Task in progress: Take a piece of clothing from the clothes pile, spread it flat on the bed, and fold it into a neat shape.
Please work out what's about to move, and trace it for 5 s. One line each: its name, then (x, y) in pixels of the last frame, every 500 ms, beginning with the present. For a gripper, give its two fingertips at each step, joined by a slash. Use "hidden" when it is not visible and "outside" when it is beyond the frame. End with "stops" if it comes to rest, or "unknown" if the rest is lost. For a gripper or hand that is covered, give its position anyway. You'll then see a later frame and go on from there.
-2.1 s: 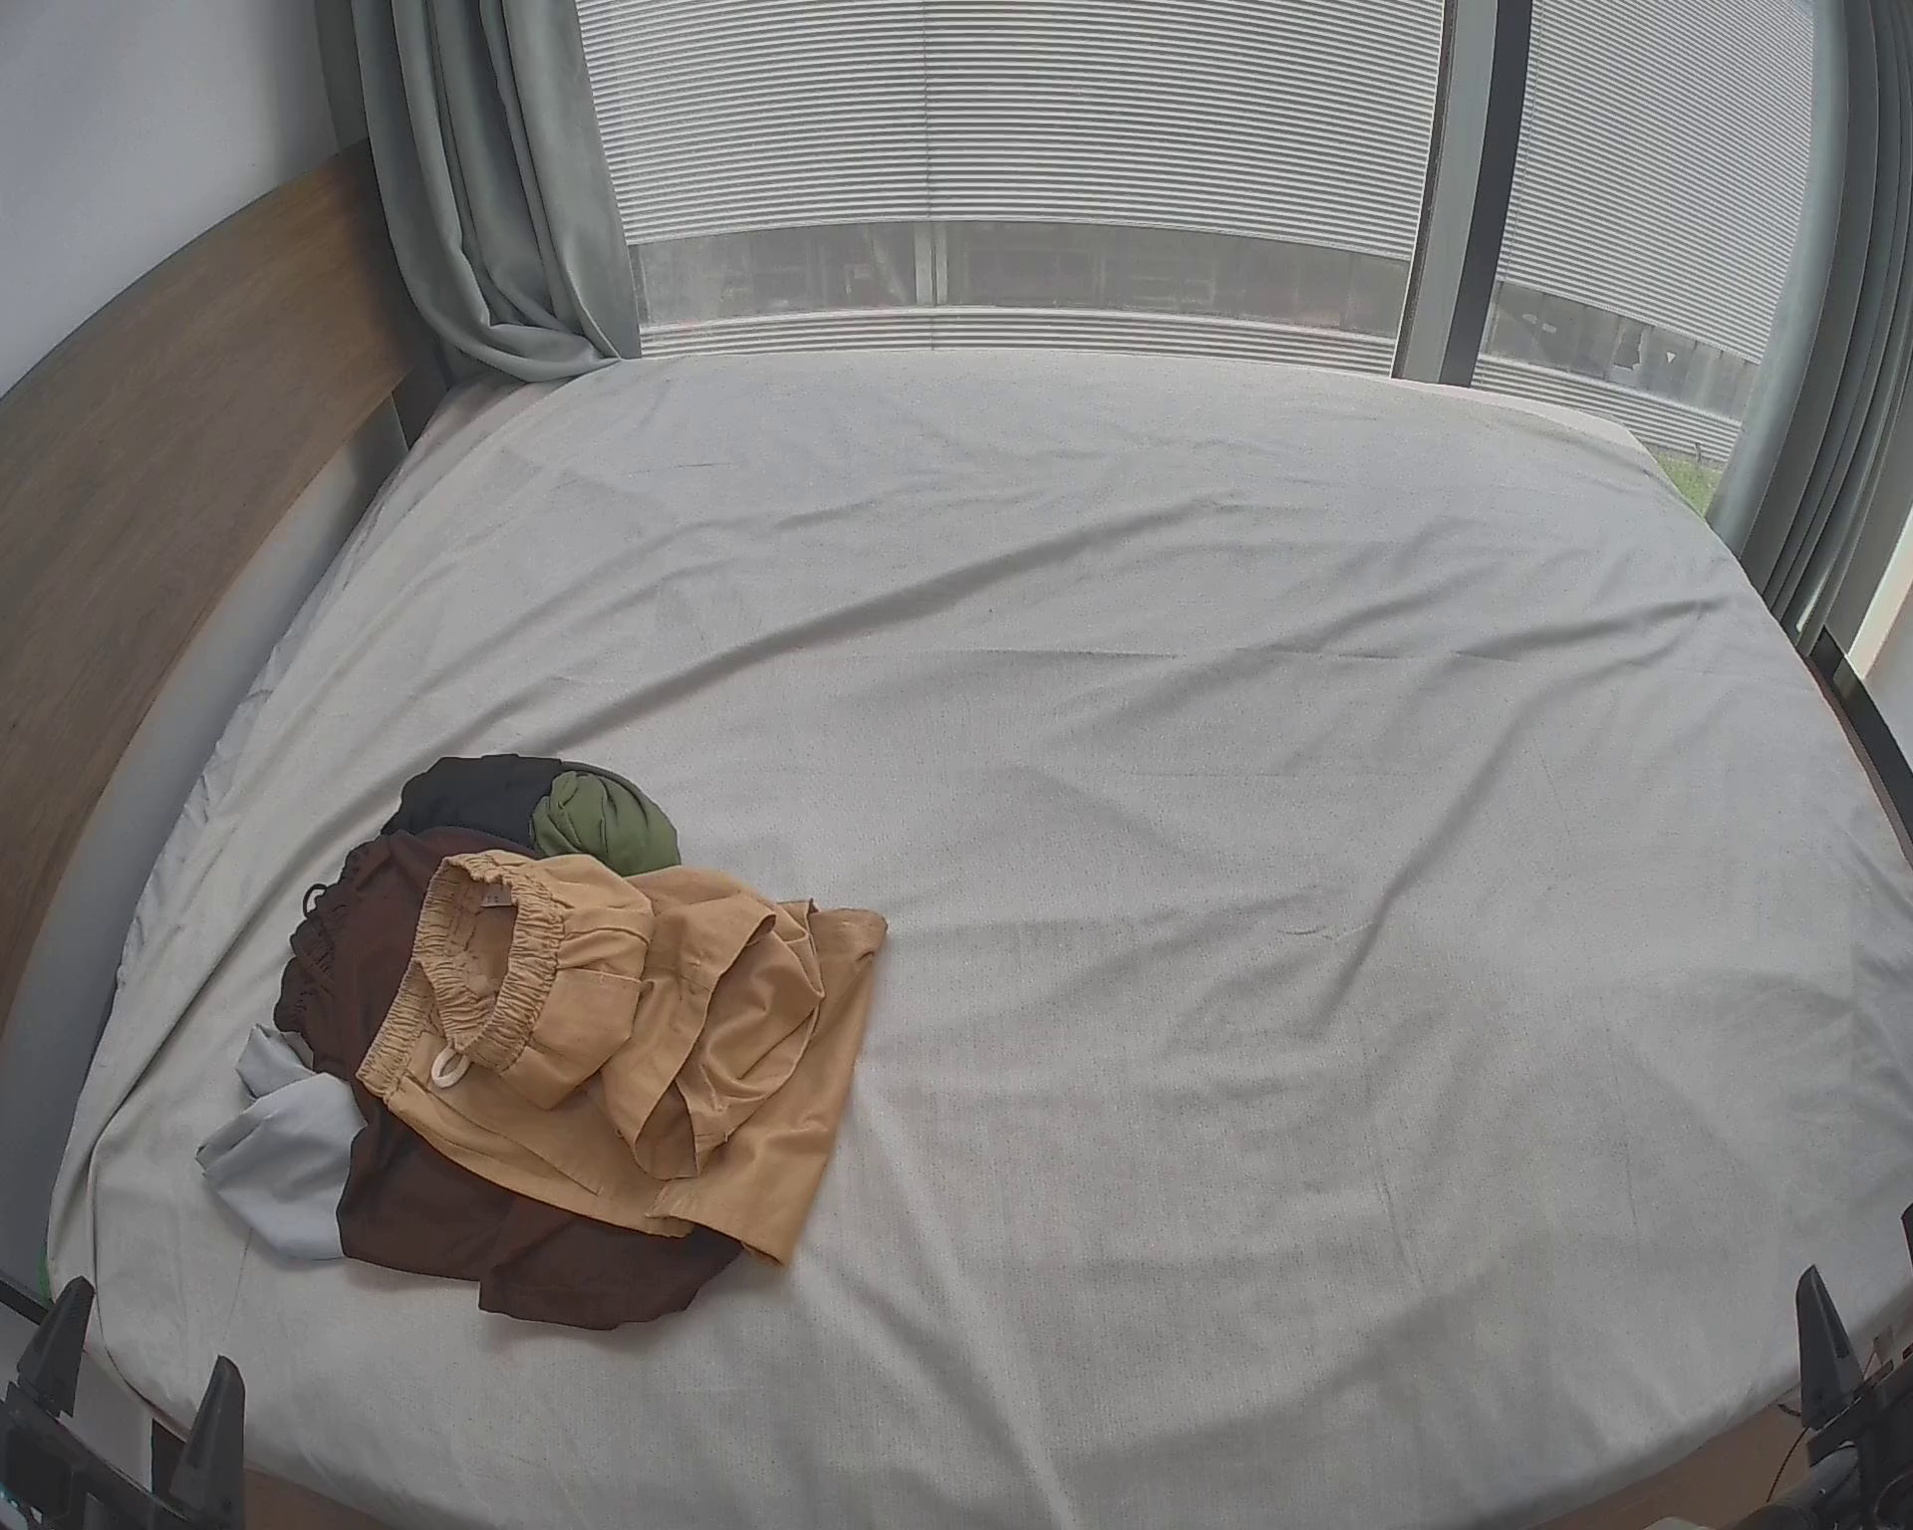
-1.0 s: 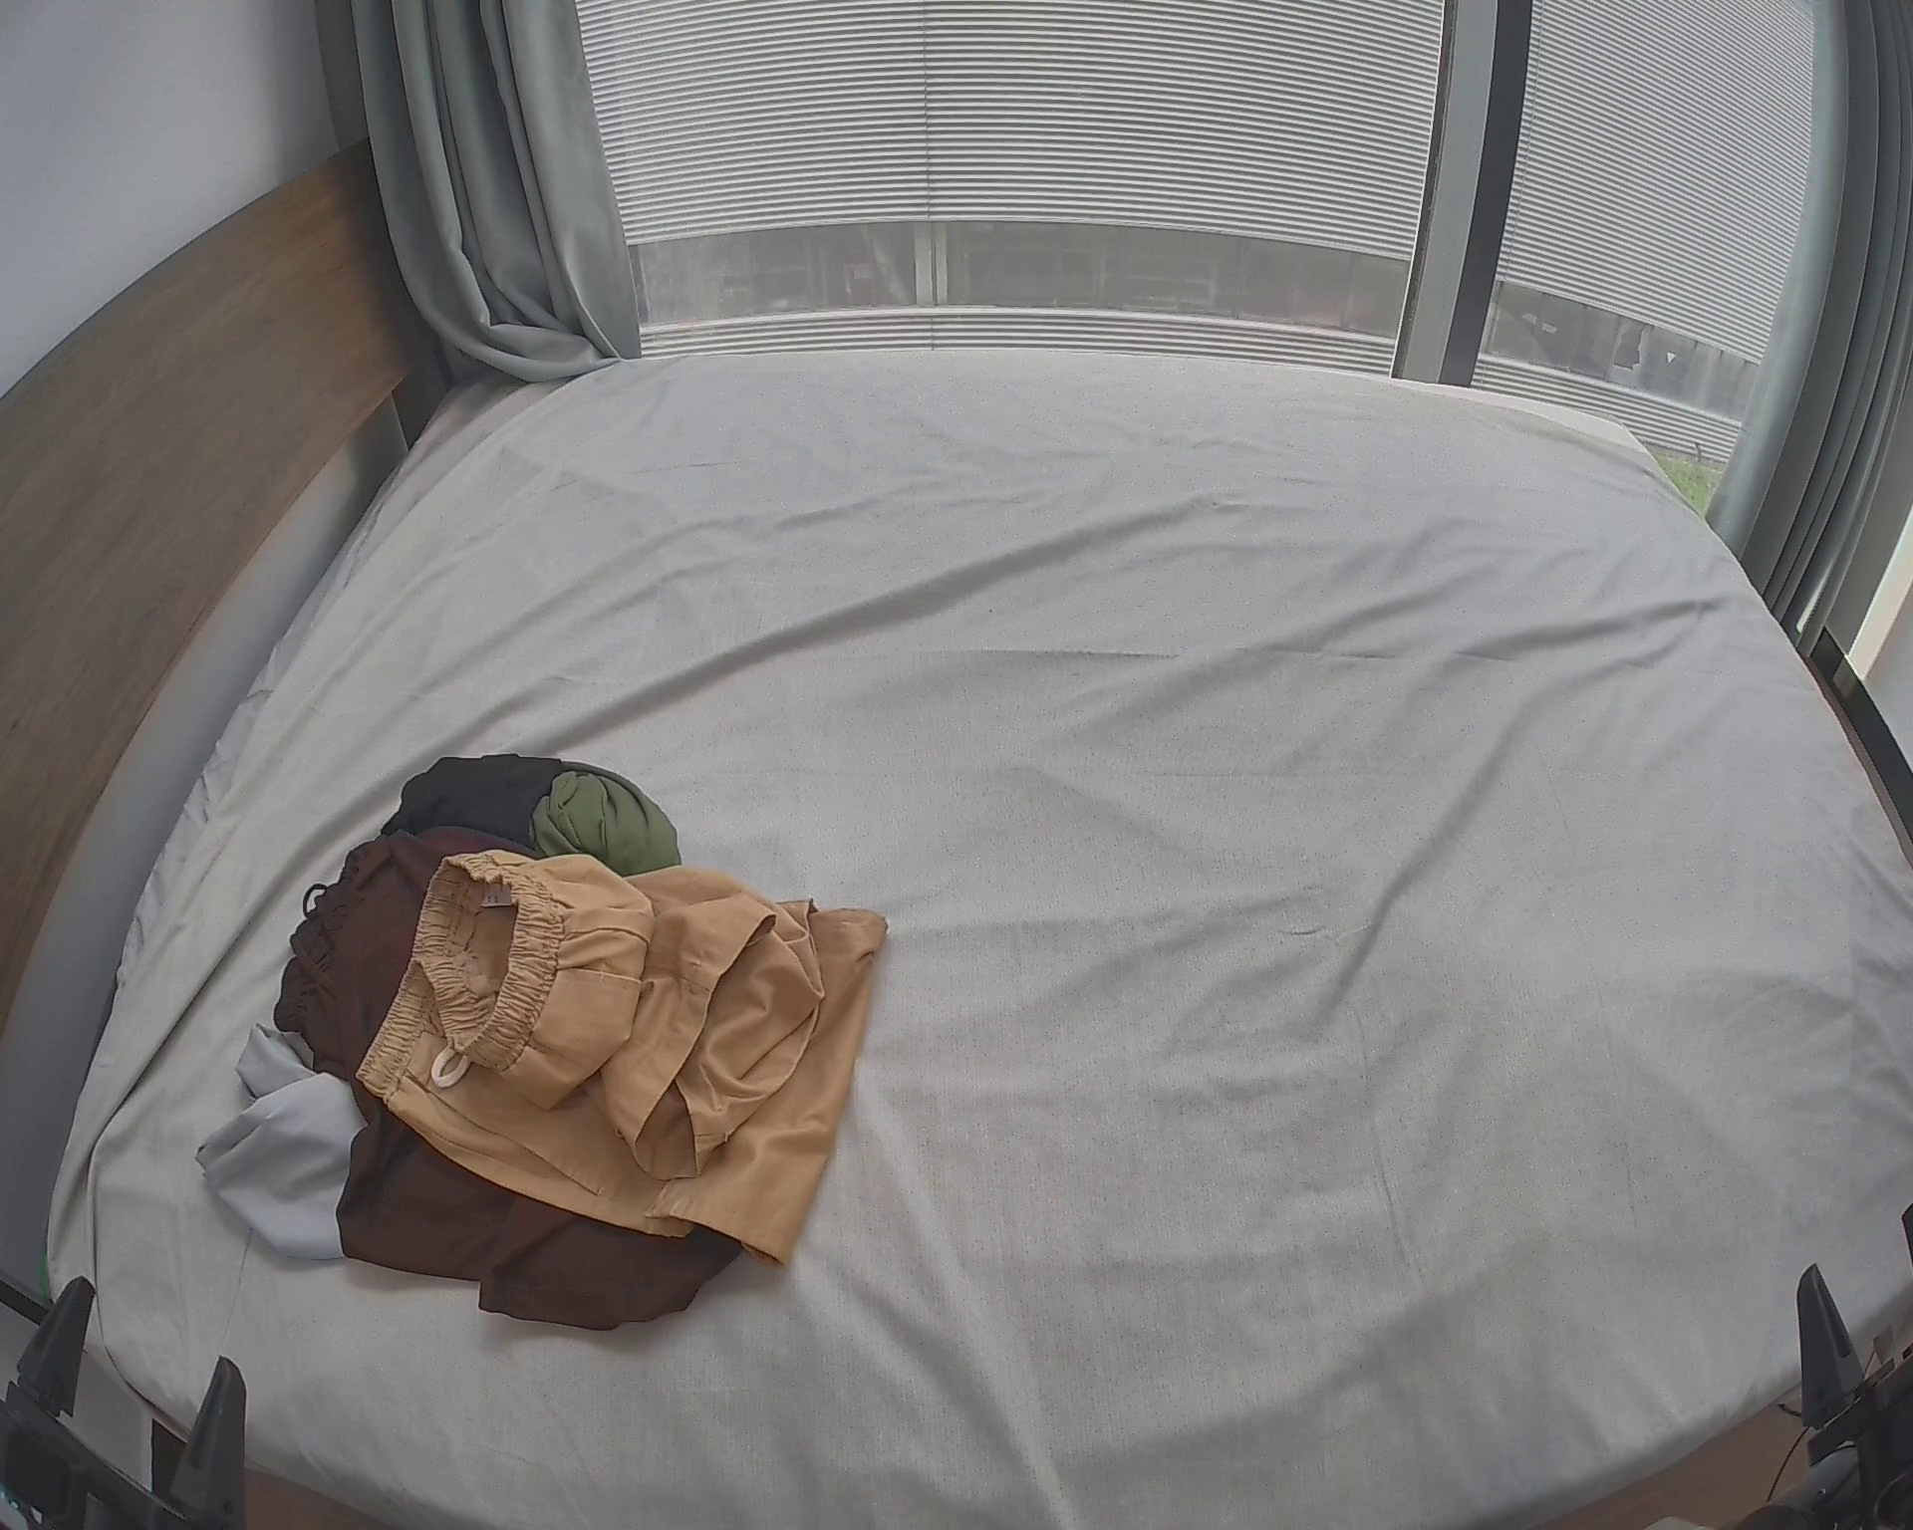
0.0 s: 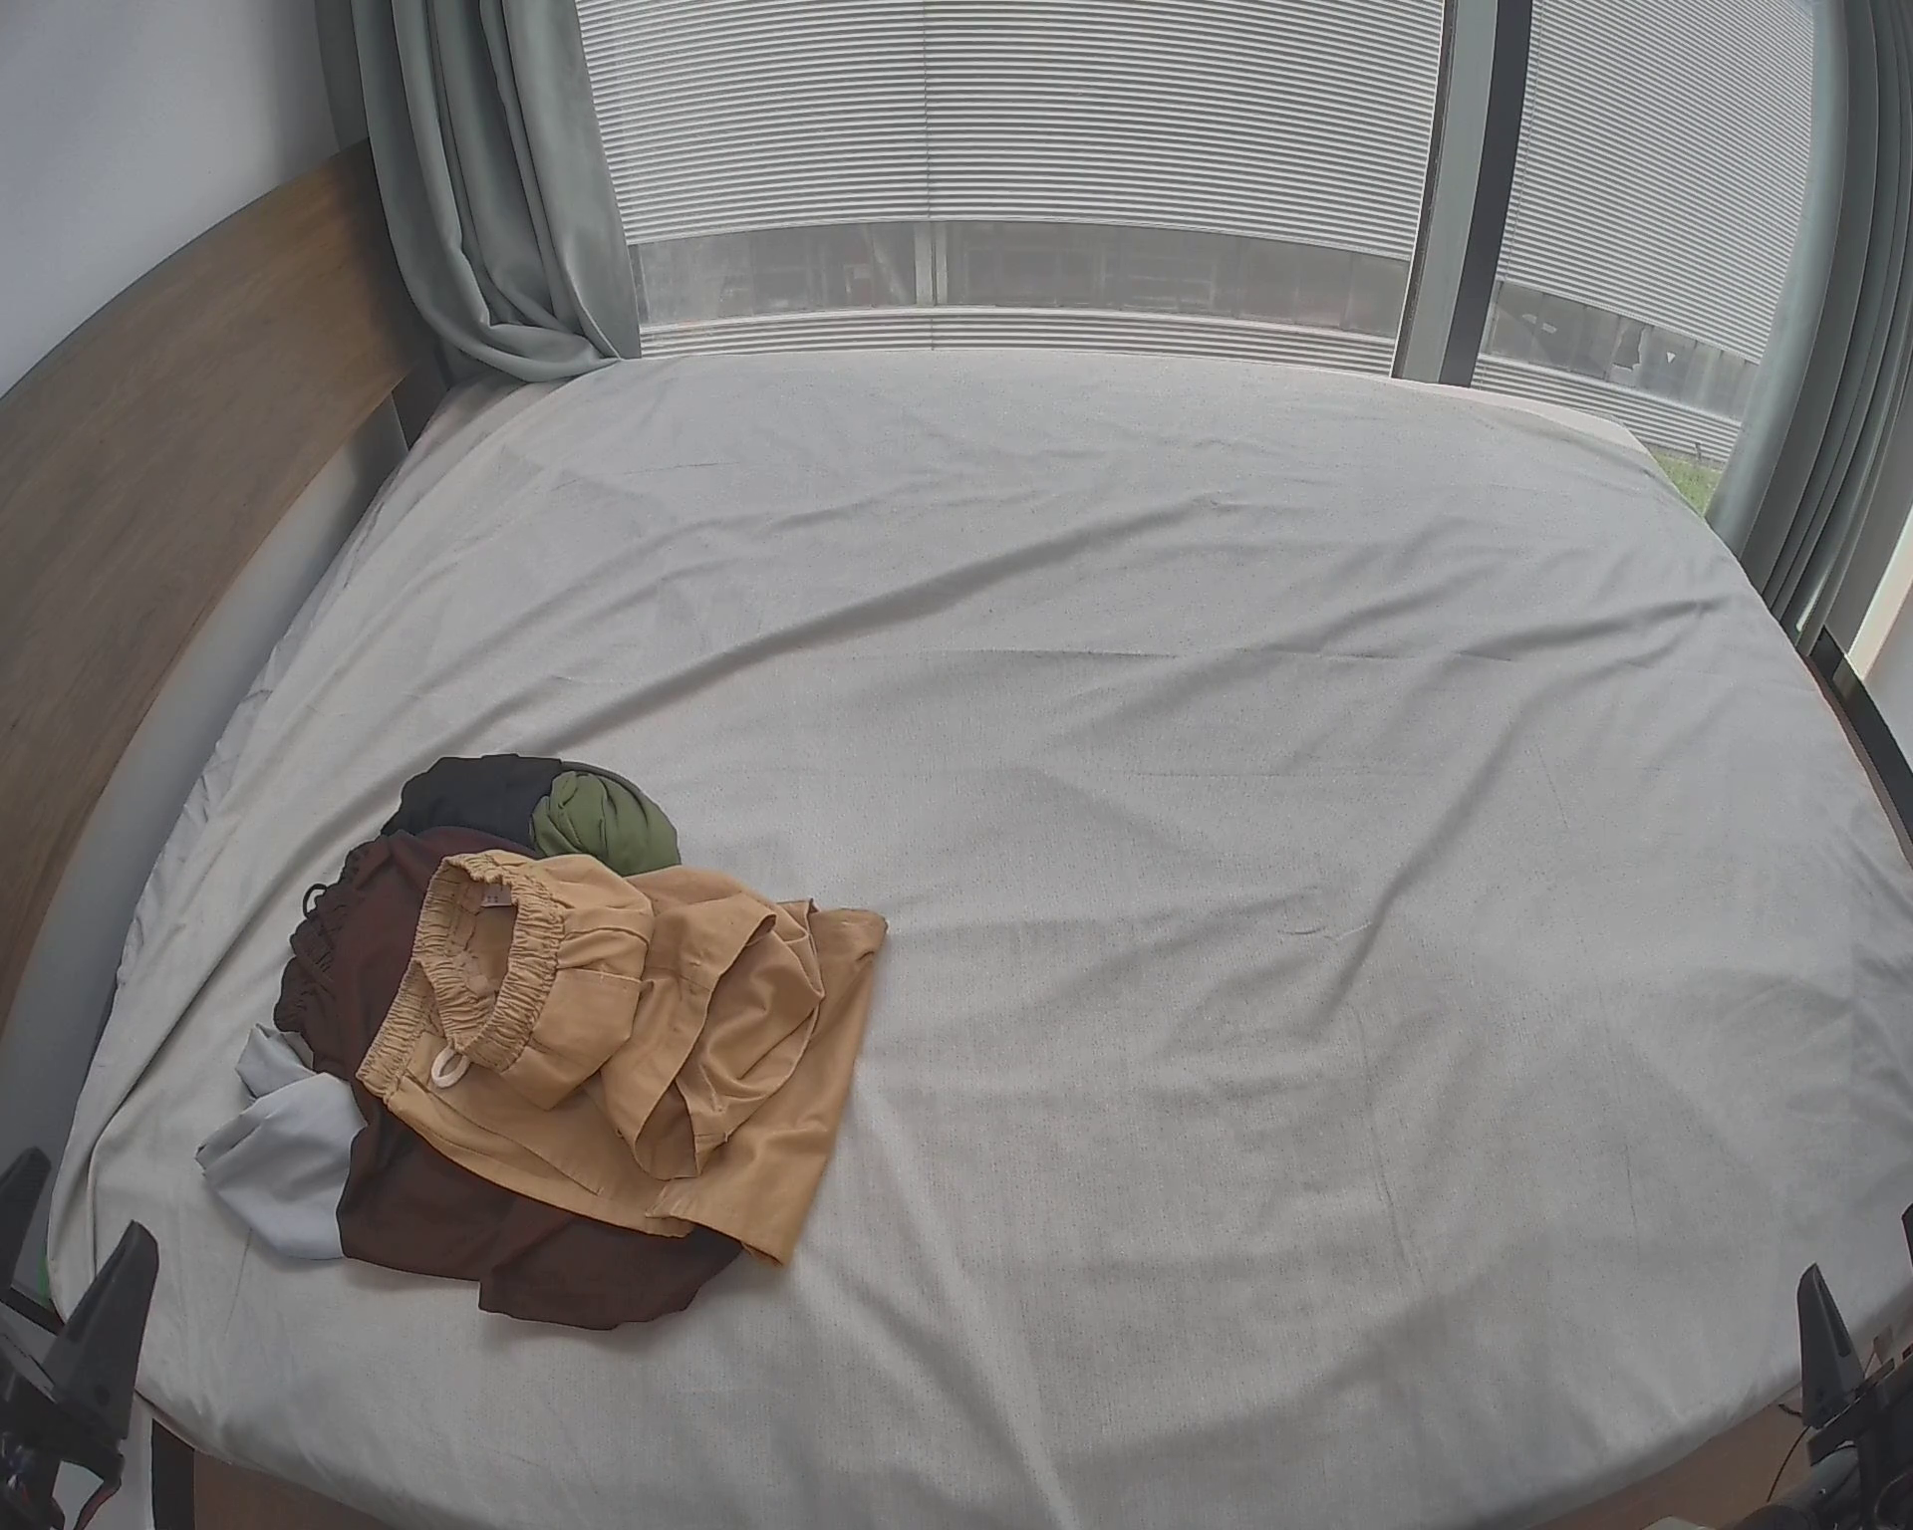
robot's left gripper: (41, 1150)/(138, 1228) (109, 1017)/(195, 1037) (183, 882)/(285, 865) (290, 812)/(398, 785) (339, 859)/(444, 829) (393, 892)/(494, 864) (436, 953)/(533, 926) (469, 960)/(561, 928) (494, 975)/(581, 941) (522, 956)/(608, 921) (564, 951)/(632, 924)

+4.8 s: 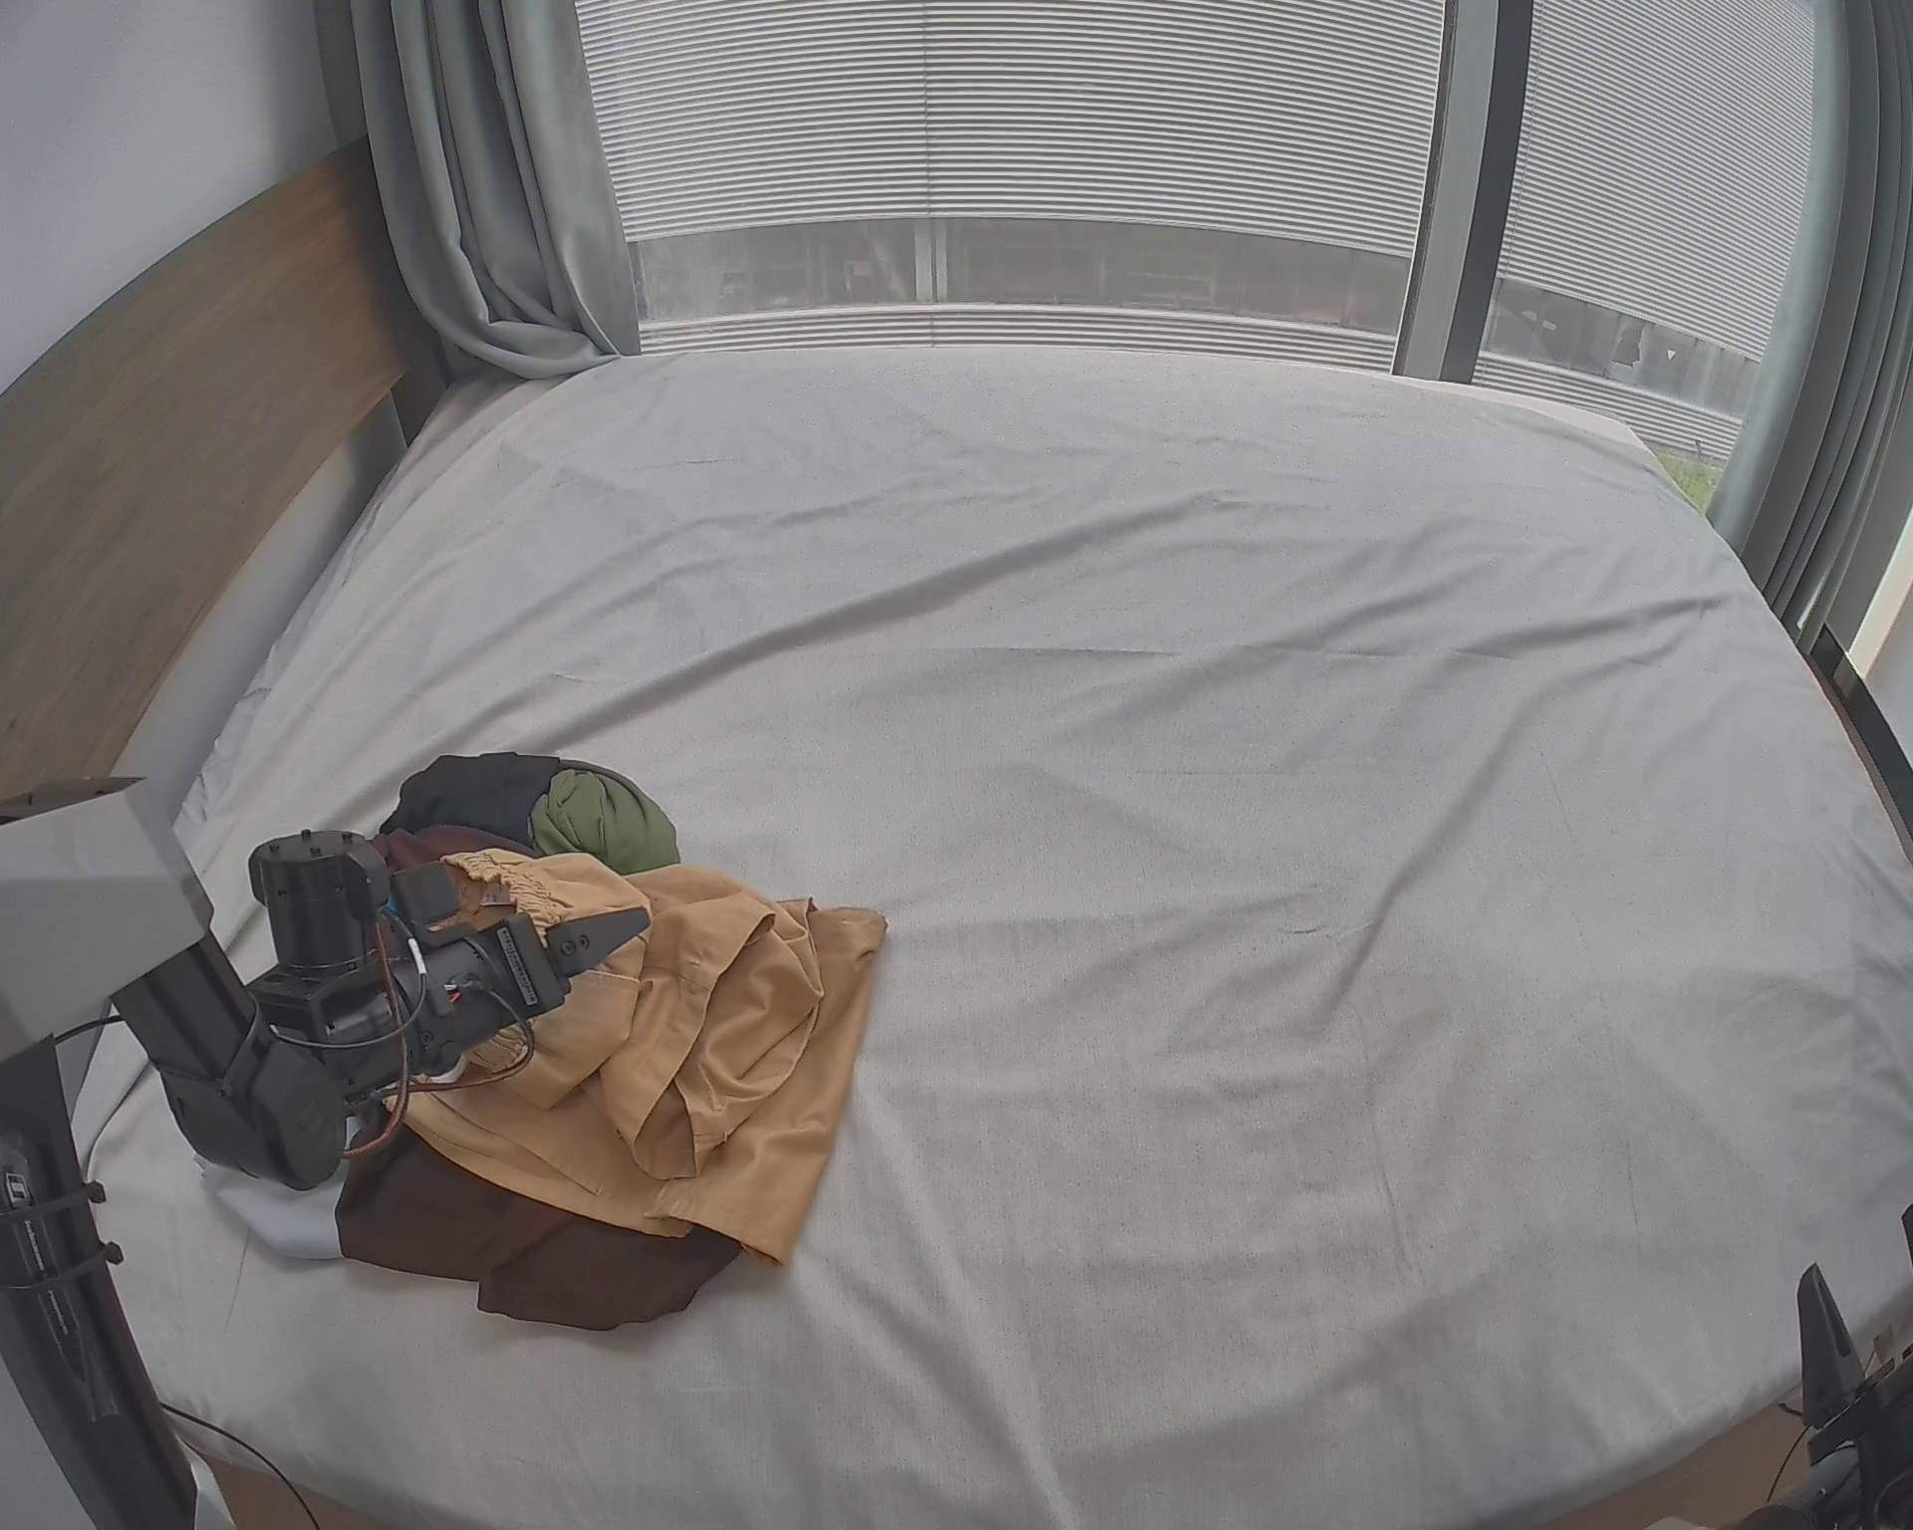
tan drawstring shorts: (637, 1043) (637, 1043) (637, 1040) (641, 1036) (644, 1029) (649, 1018) (657, 1009) (673, 994) (698, 970) (738, 947) (837, 929)
robot's left gripper: (552, 949)/(637, 915) (595, 944)/(600, 942) (597, 925)/(601, 921) (584, 877)/(589, 873) (597, 819)/(600, 814) (626, 794)/(627, 786) (654, 752)/(654, 743) (677, 719)/(676, 709) (655, 643)/(652, 633) (708, 593)/(704, 581) (838, 548)/(833, 535)

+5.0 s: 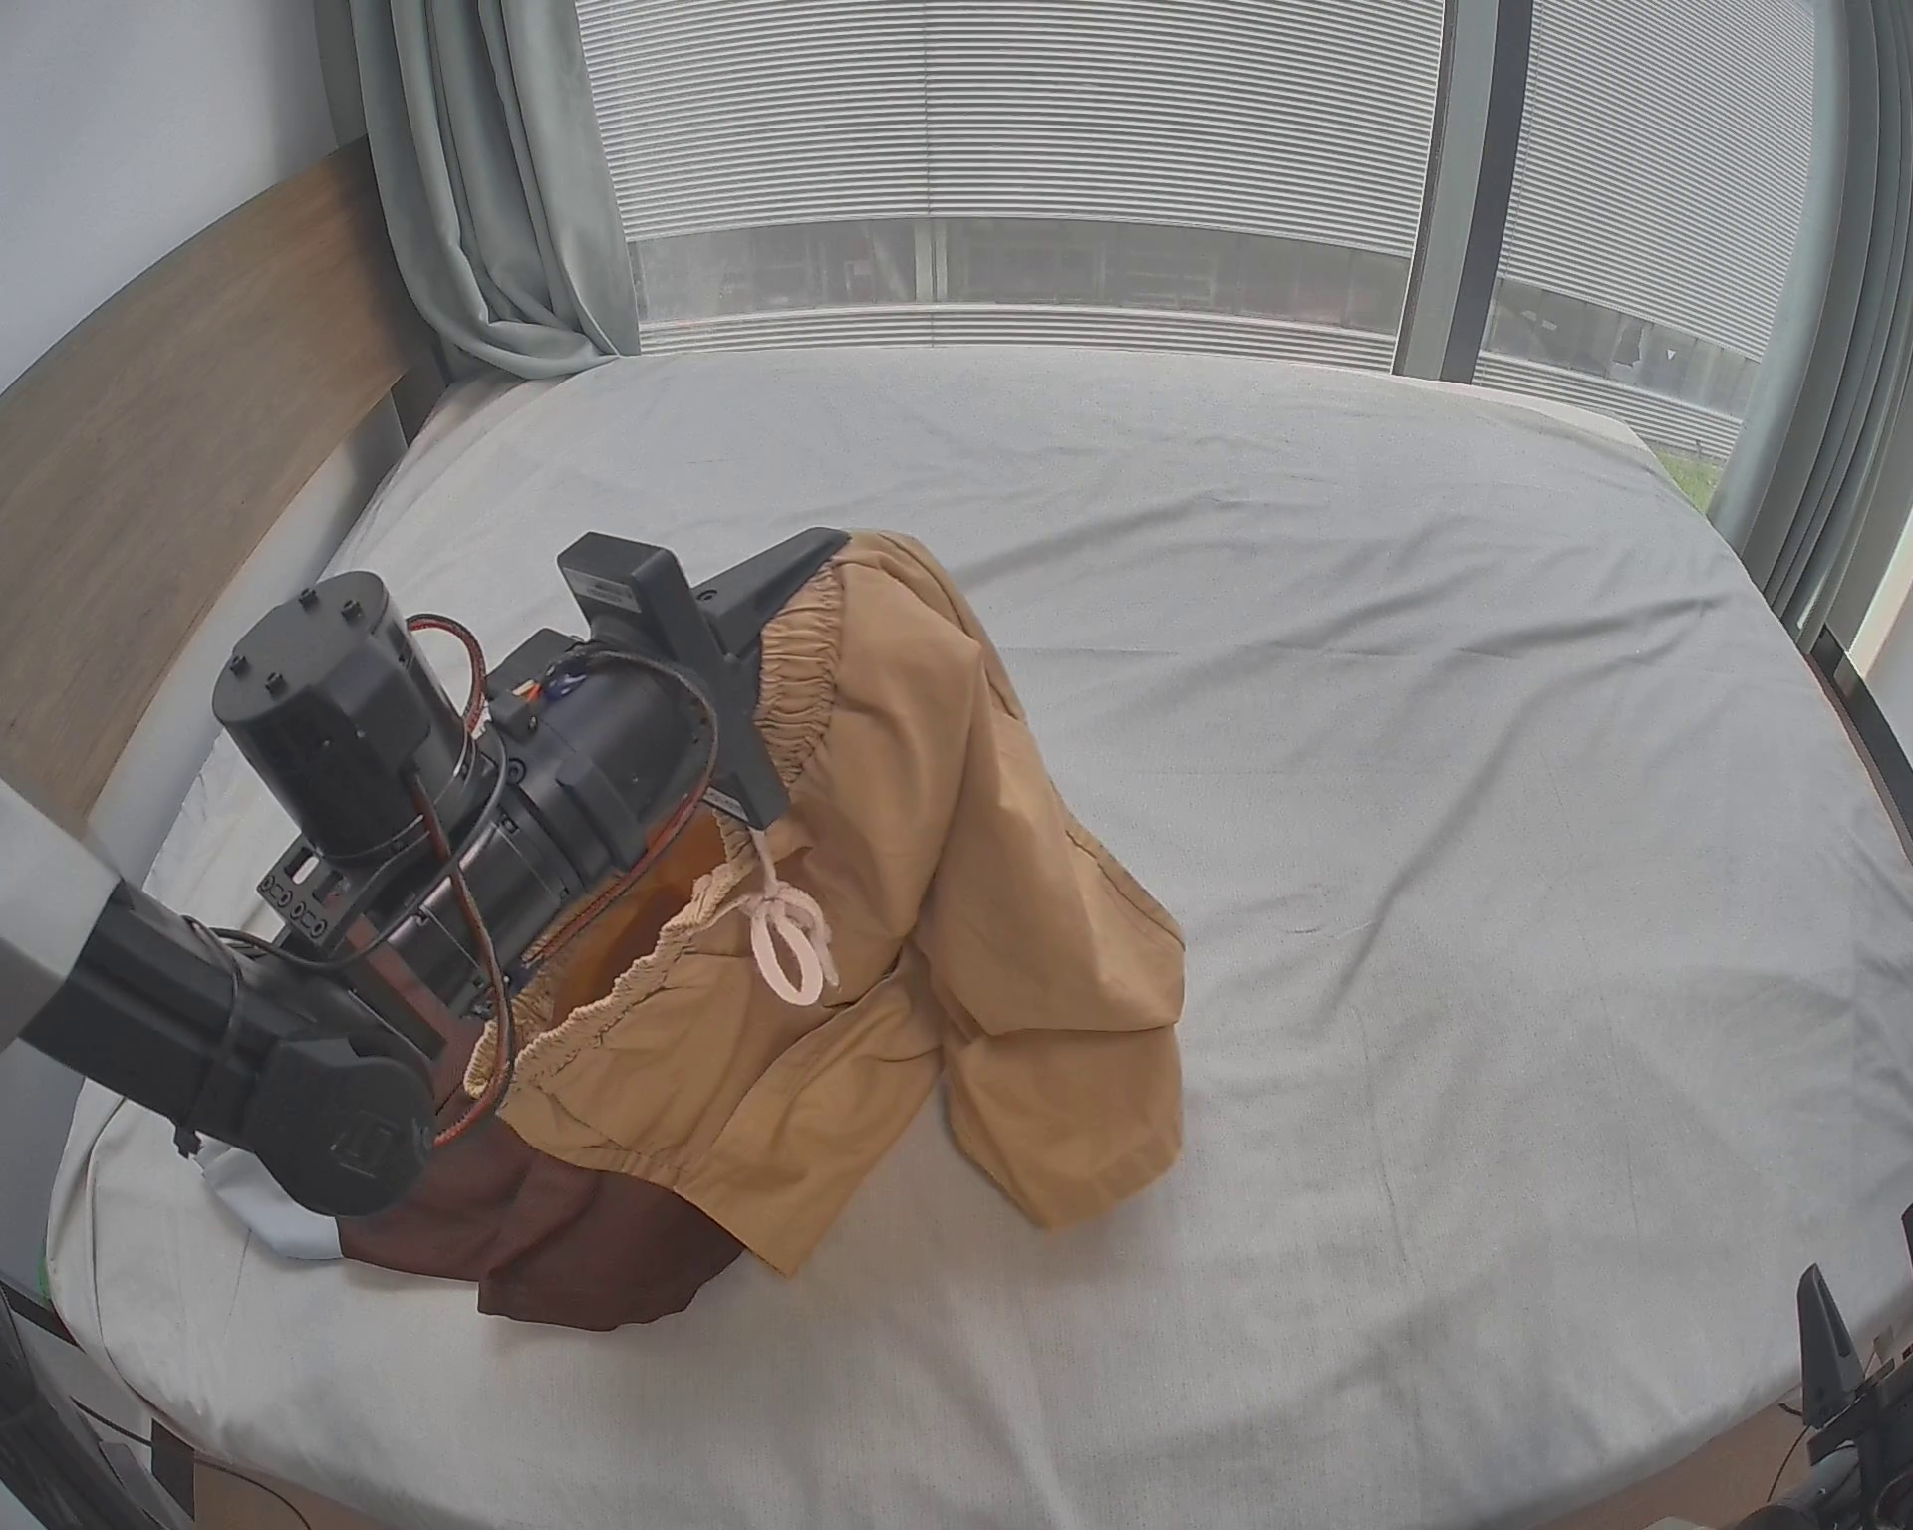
tan drawstring shorts: (837, 929) (953, 941) (1070, 977) (1130, 995) (1178, 953) (1091, 970) (1004, 986) (985, 1007) (983, 1035) (983, 1063) (983, 1069)
robot's left gripper: (838, 548)/(833, 535) (989, 529)/(984, 515) (1203, 571)/(1201, 556) (1334, 582)/(1333, 567) (1368, 490)/(1364, 473) (1072, 514)/(1069, 501) (891, 680)/(891, 670) (769, 804)/(772, 798) (689, 899)/(693, 896) (660, 977)/(665, 975) (662, 996)/(668, 994)

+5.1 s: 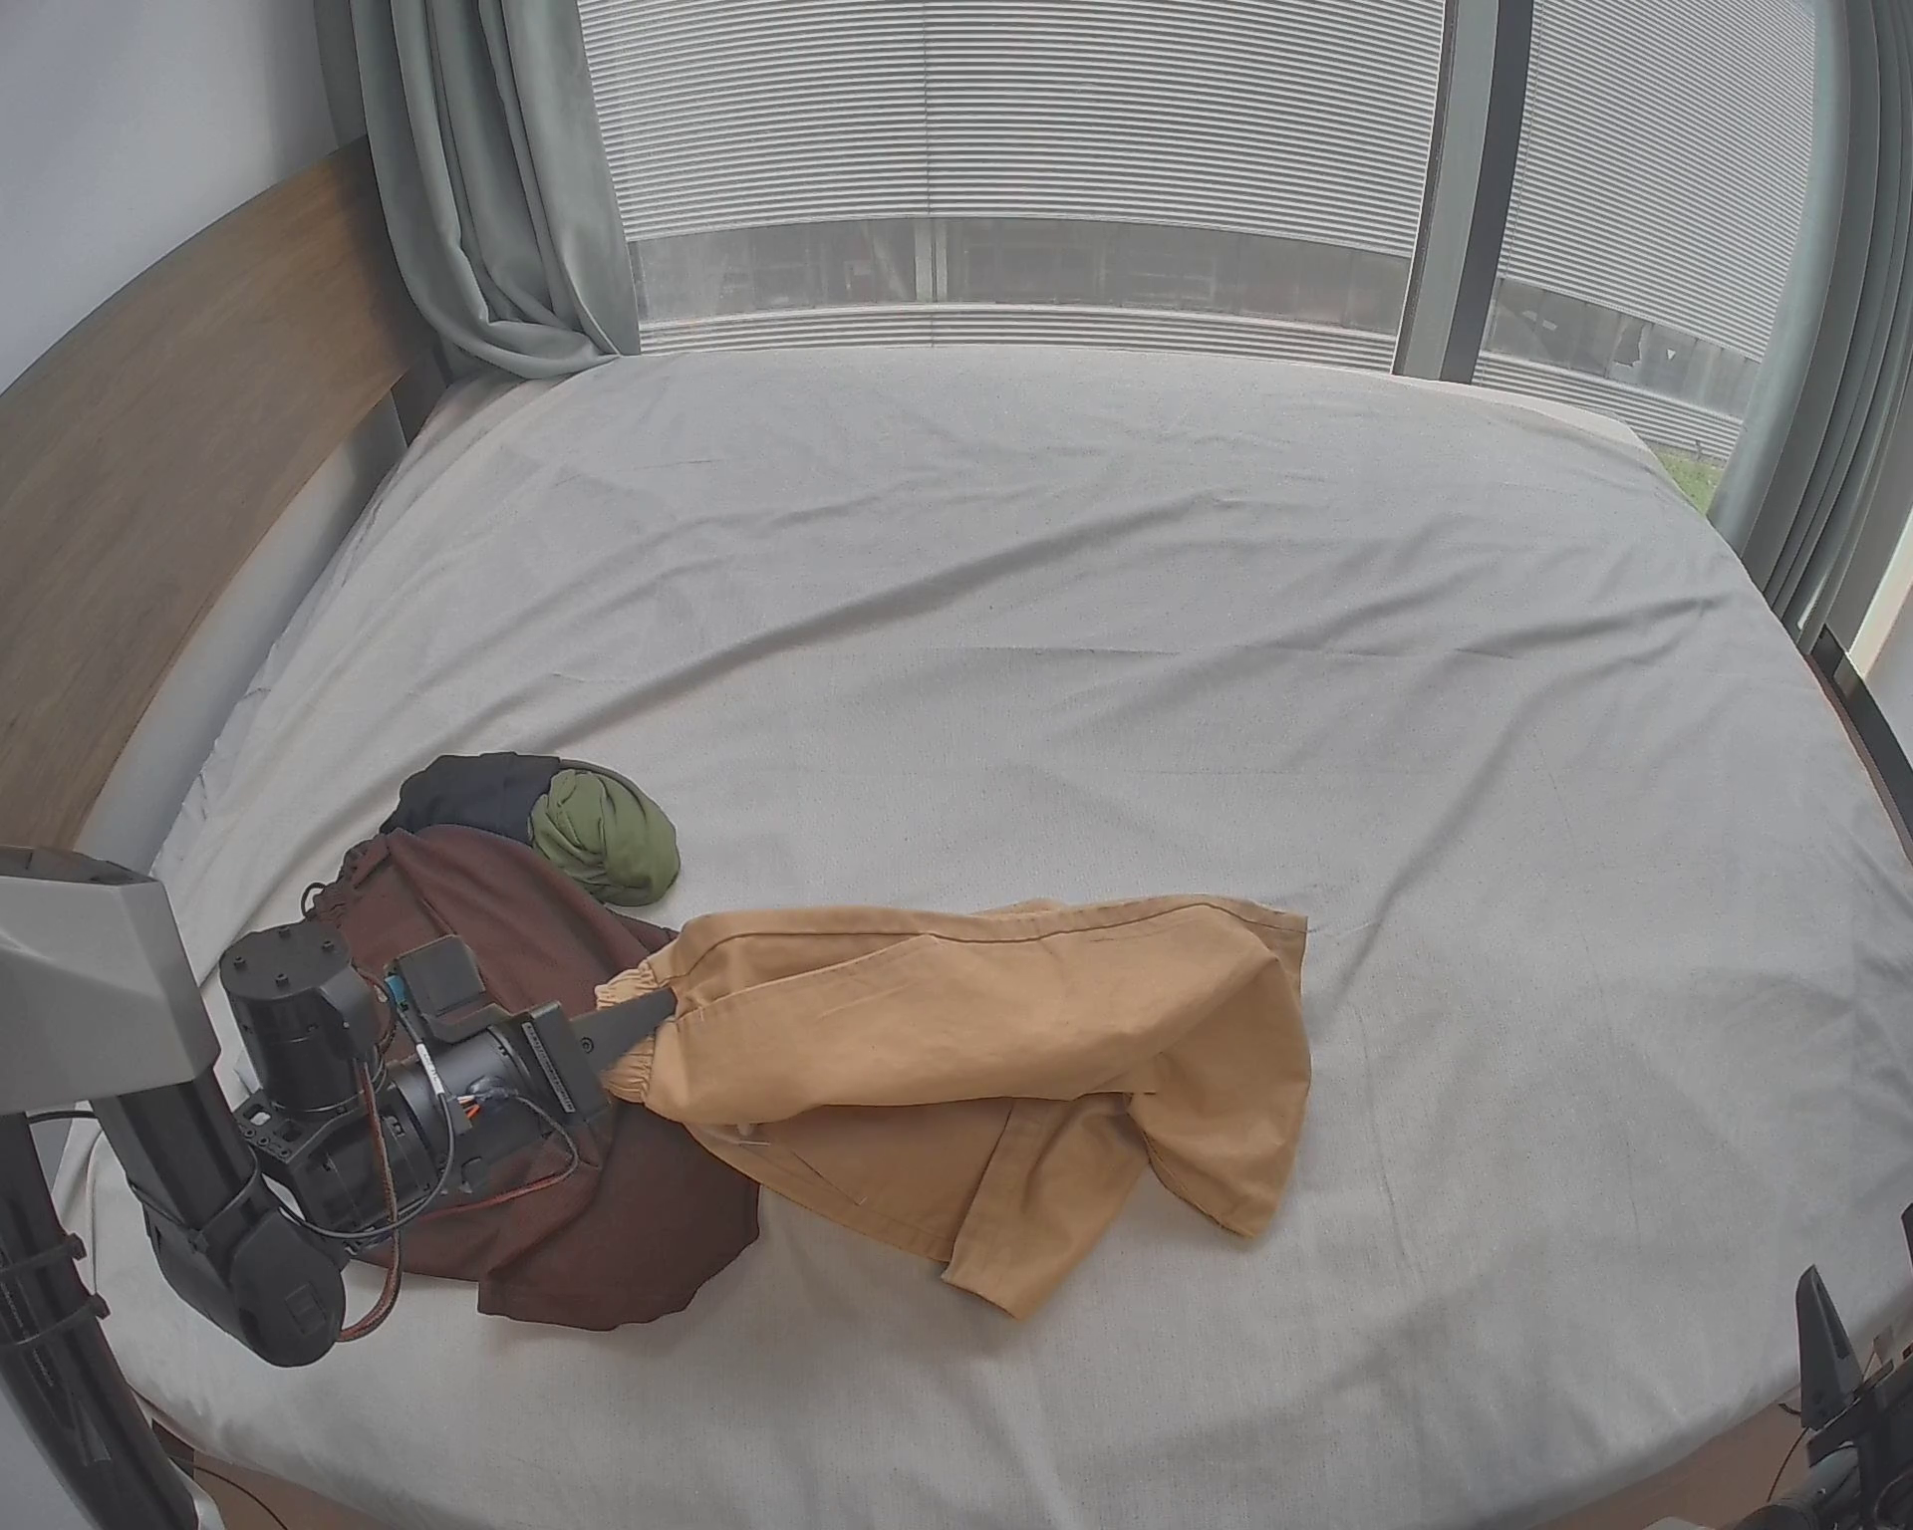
robot's left gripper: (663, 997)/(669, 995) (666, 995)/(671, 993) (667, 995)/(672, 993) (669, 996)/(674, 994) (670, 1000)/(675, 999) (667, 996)/(672, 995) (664, 995)/(670, 993) (650, 991)/(655, 989) (646, 989)/(651, 988) (633, 982)/(639, 980) (628, 982)/(633, 980)
robot's right gripper: (1816, 1262)/(1911, 1204) outside outside (1837, 777)/(1880, 780) (1663, 661)/(1730, 692) (1519, 756)/(1607, 778) (1431, 810)/(1520, 843) (1388, 870)/(1474, 908) (1341, 950)/(1421, 983) (1298, 1031)/(1378, 1059) (1242, 1081)/(1316, 1112)

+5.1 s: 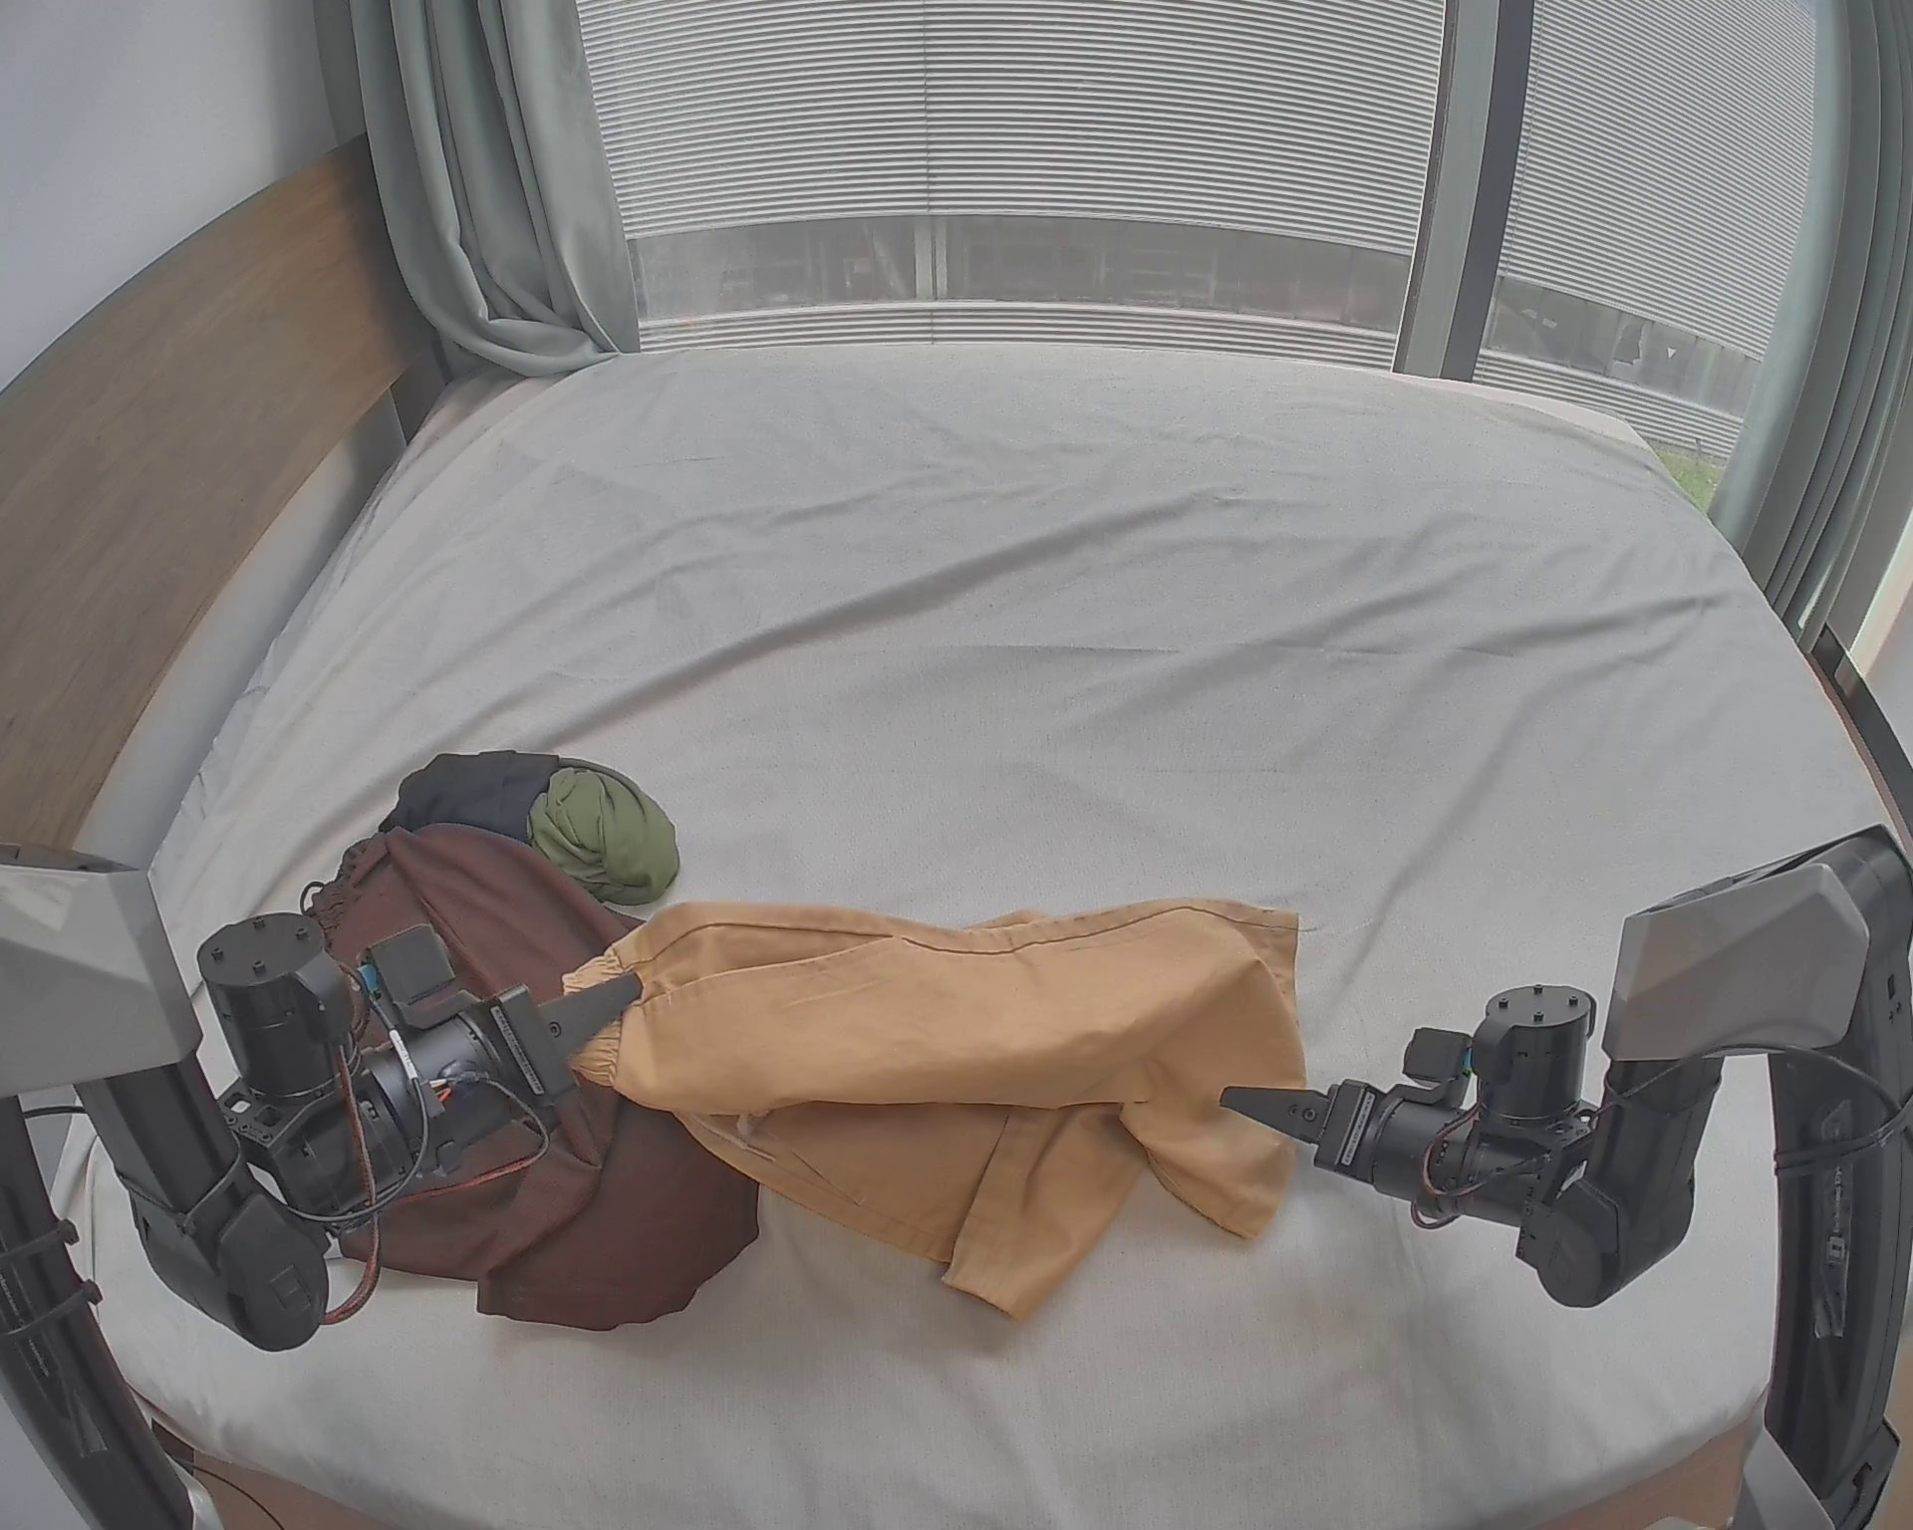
tan drawstring shorts: (974, 1067) (974, 1070) (974, 1073) (974, 1073) (968, 1082) (967, 1094) stops
robot's right gripper: (1230, 1089)/(1305, 1120) (1219, 1082)/(1287, 1116) (1242, 1057)/(1303, 1090) (1231, 1078)/(1287, 1105) (1230, 1183)/(1233, 1183) (1207, 1328)/(1210, 1327) (1201, 1276)/(1275, 1260) (1248, 1118)/(1313, 1132) (1224, 1128)/(1290, 1141) (1204, 1089)/(1263, 1118) (1219, 1003)/(1267, 1048)

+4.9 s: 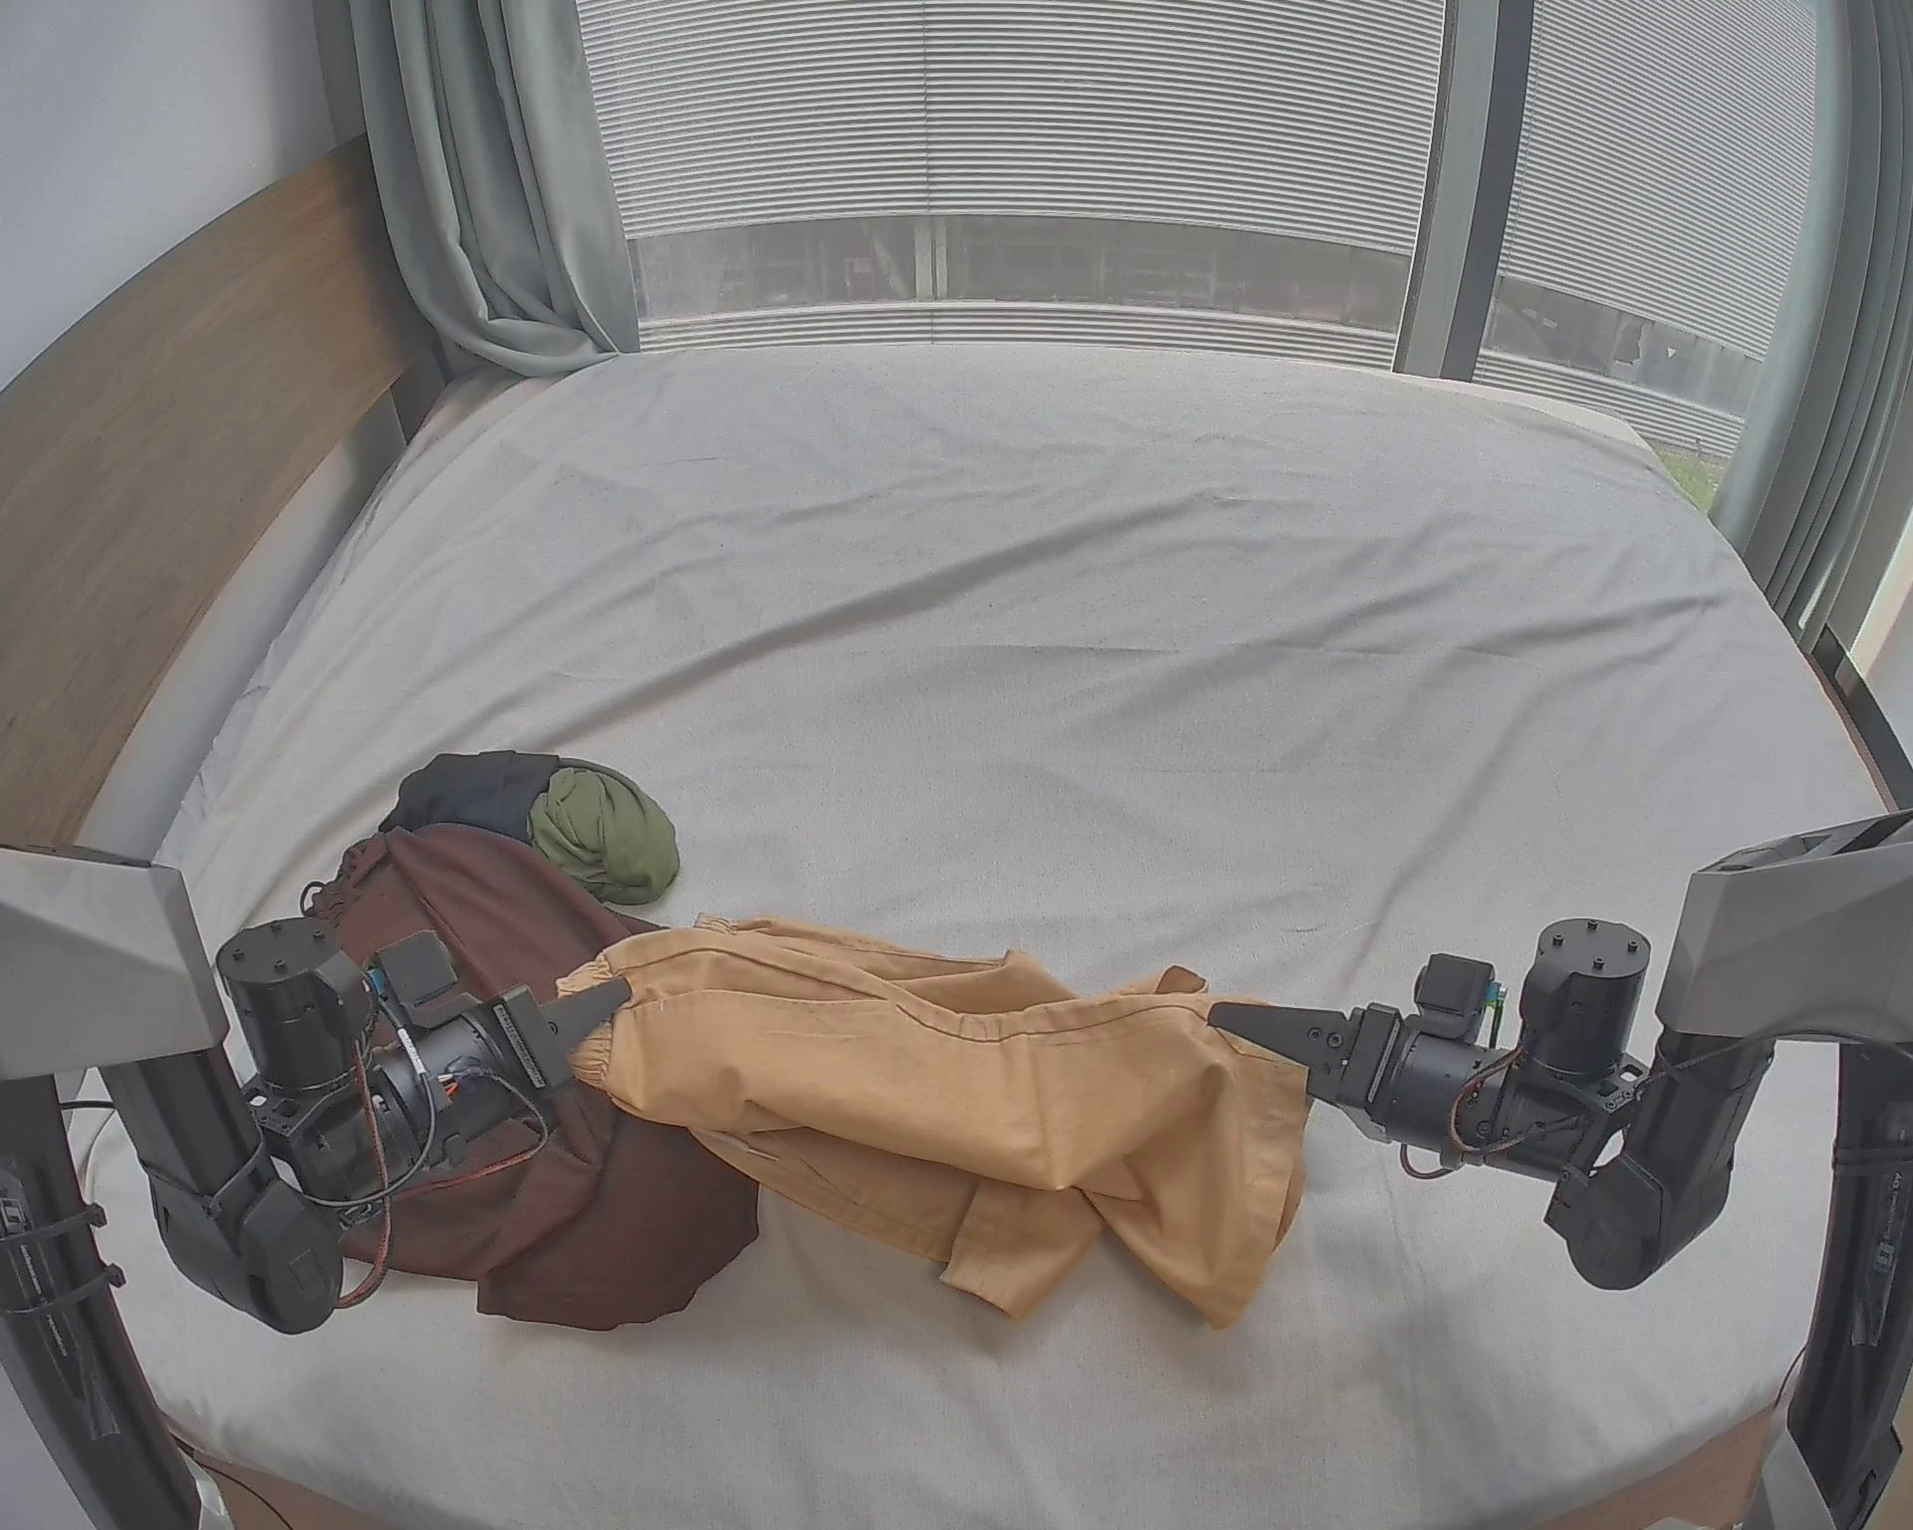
tan drawstring shorts: (968, 1103) (970, 1102) (977, 1100) (974, 1100) (972, 1100) (980, 1085) (992, 1066) (1001, 1040) (1004, 1016) (1001, 995) (995, 975)
robot's left gripper: (618, 986)/(623, 983) (619, 987)/(624, 985) (619, 988)/(624, 985) (620, 989)/(625, 986) (619, 986)/(624, 984) (620, 981)/(625, 980) (620, 935)/(626, 933) (611, 891)/(616, 889) (598, 866)/(603, 864) (578, 836)/(583, 833) (542, 803)/(546, 801)
robot's right gripper: (1218, 1009)/(1266, 1054) (1237, 1029)/(1249, 1040) (1293, 982)/(1296, 985) (1253, 966)/(1282, 1012) (1211, 969)/(1254, 1024) (1248, 977)/(1250, 980) (1279, 942)/(1281, 944) (1321, 875)/(1323, 877) (1340, 839)/(1342, 841) (1354, 810)/(1355, 813) (1373, 784)/(1375, 787)

